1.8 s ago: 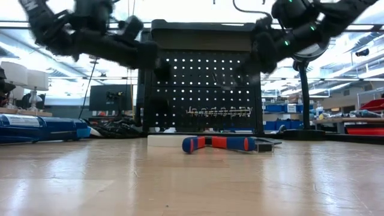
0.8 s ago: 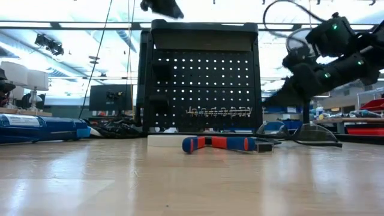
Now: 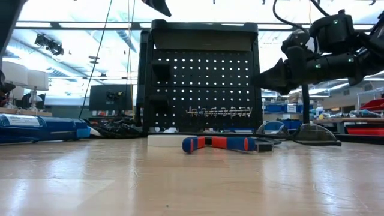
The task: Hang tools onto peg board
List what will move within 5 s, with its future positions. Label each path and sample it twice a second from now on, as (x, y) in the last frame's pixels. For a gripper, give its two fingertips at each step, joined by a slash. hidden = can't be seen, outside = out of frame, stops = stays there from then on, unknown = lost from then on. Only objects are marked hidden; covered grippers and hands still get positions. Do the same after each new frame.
robot's left gripper: (167, 14)/(170, 15) (168, 12)/(173, 12) (167, 18)/(172, 19) (169, 23)/(174, 22) (162, 25)/(166, 27) (159, 17)/(163, 20) (164, 13)/(170, 15) (160, 27)/(165, 27) (165, 23)/(170, 22) (169, 7)/(174, 6) outside
robot's right gripper: (250, 80)/(250, 83) (249, 83)/(249, 86) (249, 83)/(249, 85) (248, 77)/(248, 78) (248, 76)/(248, 77) (248, 75)/(248, 76) stops

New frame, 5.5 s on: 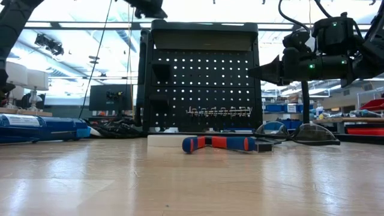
robot's left gripper: (164, 16)/(168, 15) (166, 28)/(169, 26) (167, 30)/(169, 27) (168, 31)/(169, 29) (170, 29)/(170, 28) (171, 27)/(171, 27) (173, 22)/(173, 22) (173, 21)/(173, 20) (169, 29)/(172, 25) (171, 32)/(172, 31) (176, 27)/(176, 27)

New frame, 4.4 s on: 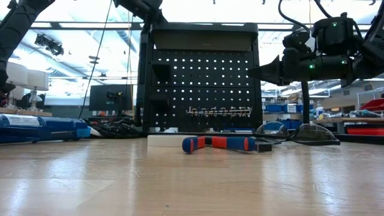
clear safety glasses: hidden hidden (187, 21) (200, 12) (203, 33) (177, 95) (151, 124) (151, 127) stops
robot's left gripper: (170, 33)/(172, 30) (176, 29)/(176, 29) (183, 10)/(183, 10) outside (200, 14)/(200, 14) (173, 91)/(173, 91) (144, 121)/(144, 120) (143, 122)/(143, 121) (164, 90)/(163, 89) (148, 64)/(147, 61) (129, 53)/(127, 50)
robot's right gripper: (247, 72)/(248, 74) (247, 72)/(248, 74) (247, 72)/(248, 74) (247, 73)/(248, 75) (247, 73)/(248, 74) (247, 73)/(248, 74) (247, 73)/(248, 74) (247, 71)/(248, 73) (260, 71)/(259, 72) (263, 65)/(262, 68) (264, 58)/(263, 62)

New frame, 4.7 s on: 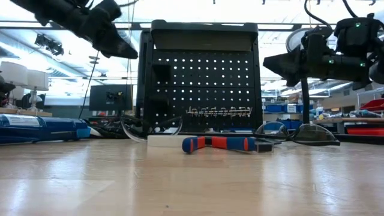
robot's left gripper: (138, 58)/(137, 56) (125, 56)/(124, 54) (124, 64)/(125, 59) (121, 76)/(122, 73) (121, 76)/(122, 72) (120, 79)/(121, 76) (111, 78)/(112, 75) (107, 66)/(108, 62) stops
robot's right gripper: (264, 60)/(263, 64) (264, 60)/(263, 64) (264, 63)/(262, 67) (264, 62)/(263, 66) (280, 22)/(277, 28) (300, 2)/(296, 9) (289, 41)/(287, 47) (291, 78)/(289, 83) (296, 52)/(293, 58) (300, 47)/(295, 54) (300, 48)/(295, 54)

